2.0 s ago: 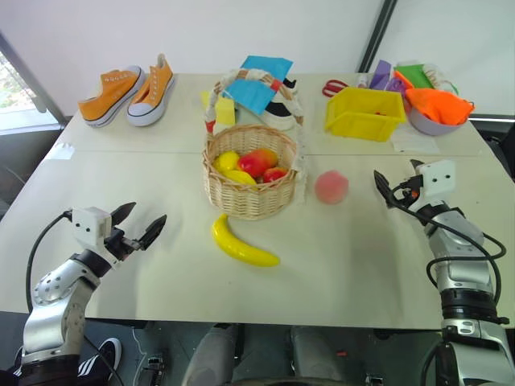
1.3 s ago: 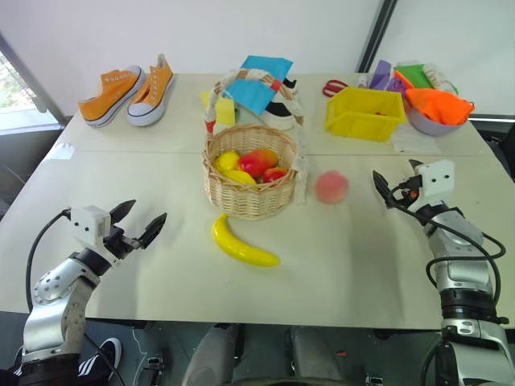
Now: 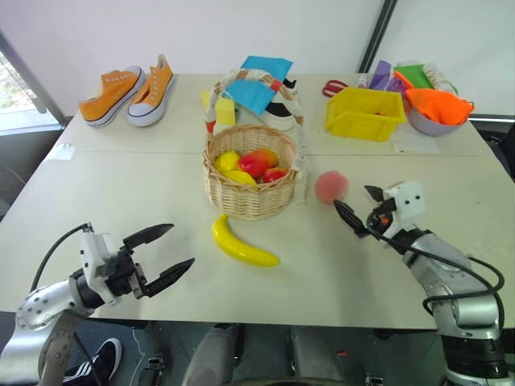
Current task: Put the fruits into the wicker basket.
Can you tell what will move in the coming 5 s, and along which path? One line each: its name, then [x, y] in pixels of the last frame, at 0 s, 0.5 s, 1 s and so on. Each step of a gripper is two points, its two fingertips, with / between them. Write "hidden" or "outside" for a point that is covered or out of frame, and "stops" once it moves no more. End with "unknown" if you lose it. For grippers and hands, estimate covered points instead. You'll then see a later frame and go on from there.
pink peach: [332, 187] [332, 187] [334, 184] [294, 172] [254, 160] [257, 147] [276, 151] [276, 151] [276, 151] [273, 152] [270, 152]
yellow banana: [240, 246] [240, 246] [240, 246] [240, 246] [240, 246] [240, 246] [240, 246] [240, 246] [240, 246] [234, 252] [229, 258]
left gripper: [175, 224]/[195, 258] [176, 223]/[197, 255] [174, 224]/[196, 256] [172, 217]/[195, 247] [171, 210]/[194, 238] [175, 214]/[197, 242] [180, 220]/[202, 249] [190, 219]/[208, 252] [223, 216]/[224, 257] [227, 232]/[226, 266] [231, 248]/[228, 274]
right gripper: [334, 199]/[364, 186] [318, 184]/[349, 169] [319, 192]/[344, 174] [279, 186]/[306, 162] [240, 180]/[267, 150] [239, 168]/[265, 137] [253, 176]/[277, 143] [284, 216]/[299, 182] [308, 241]/[316, 198] [304, 238]/[313, 195] [300, 234]/[311, 192]

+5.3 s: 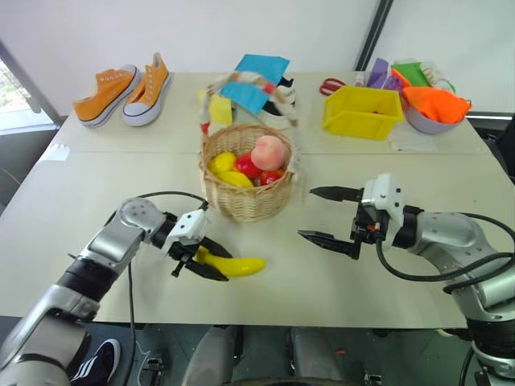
pink peach: [269, 153] [274, 150] [274, 150] [274, 150] [273, 150] [273, 150] [272, 150] [314, 150] [380, 151] [435, 153] [436, 155]
yellow banana: [225, 262] [234, 193] [237, 145] [251, 155] [257, 163] [255, 163] [254, 163] [291, 162] [349, 164] [398, 164] [400, 164]
wicker basket: [248, 162] [251, 161] [251, 161] [251, 161] [251, 160] [250, 160] [250, 159] [292, 157] [359, 157] [415, 156] [418, 157]
left gripper: [233, 258]/[229, 280] [227, 191]/[240, 211] [230, 140]/[246, 158] [249, 127]/[265, 150] [236, 138]/[255, 163] [201, 160]/[223, 184] [166, 182]/[192, 205] [174, 182]/[200, 204] [201, 176]/[224, 199] [223, 170]/[244, 195] [221, 173]/[241, 196]
right gripper: [297, 232]/[309, 191] [304, 210]/[322, 174] [298, 206]/[317, 172] [295, 207]/[314, 173] [291, 188]/[311, 159] [285, 157]/[308, 137] [280, 127]/[304, 115] [332, 120]/[349, 113] [409, 121]/[428, 116] [474, 123]/[494, 119] [467, 142]/[507, 139]

